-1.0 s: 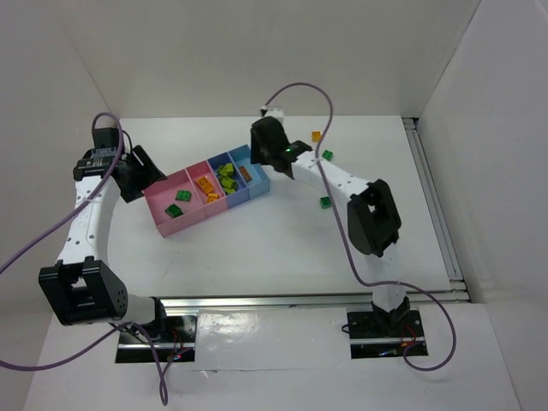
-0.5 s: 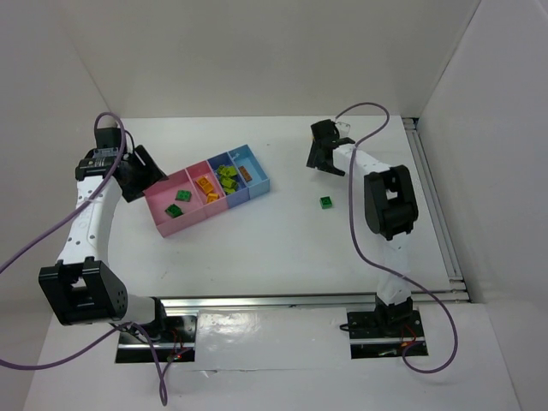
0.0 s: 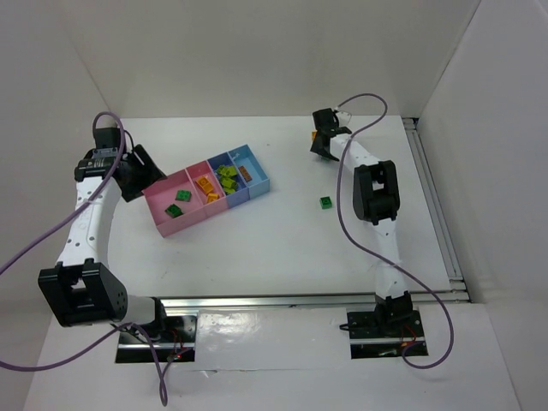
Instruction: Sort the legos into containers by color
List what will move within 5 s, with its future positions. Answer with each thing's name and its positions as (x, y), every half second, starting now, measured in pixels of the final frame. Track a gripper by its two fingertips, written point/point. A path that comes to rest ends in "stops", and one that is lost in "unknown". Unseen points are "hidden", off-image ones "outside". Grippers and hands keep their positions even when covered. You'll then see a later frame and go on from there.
dark green lego brick: hidden (320, 166) hidden (185, 199) (187, 201) stops
robot's left gripper: (142, 192)/(161, 179) (142, 193)/(161, 179) (138, 196)/(157, 182) (134, 199)/(154, 183) (142, 196)/(162, 181) (179, 189)/(201, 180) (176, 187)/(199, 179) (174, 186)/(198, 178) (176, 187)/(199, 180) (176, 187)/(199, 180) (173, 195)/(196, 188)
robot's right gripper: (320, 152)/(334, 157) (320, 160)/(328, 162) (240, 157)/(249, 157) (179, 183)/(189, 180) (231, 168)/(242, 166) (300, 157)/(323, 160) (313, 149)/(331, 152) (311, 139)/(327, 142) (303, 135)/(321, 138) (308, 135)/(316, 137) (294, 158)/(303, 159)

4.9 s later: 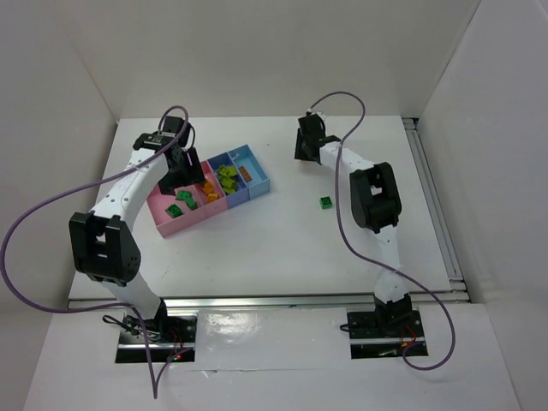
dark green lego brick: (325, 202) (325, 202) hidden hidden (325, 202) hidden hidden hidden hidden (165, 197) (156, 194)
robot's left gripper: (175, 193)/(198, 186) (150, 203)/(171, 191) (140, 205)/(161, 191) (139, 205)/(160, 190) (143, 200)/(164, 187) (148, 201)/(169, 189) (152, 200)/(173, 188) (143, 192)/(162, 176) (128, 200)/(146, 183) (129, 204)/(148, 186) (143, 216)/(159, 199)
robot's right gripper: (299, 154)/(308, 155) (242, 155)/(252, 154) (200, 185)/(211, 180) (235, 182)/(253, 177) (313, 204)/(338, 206) (323, 205)/(339, 206) (314, 201)/(323, 200) (222, 190)/(232, 186) (185, 193)/(194, 186) (202, 177)/(224, 165) (276, 152)/(301, 155)

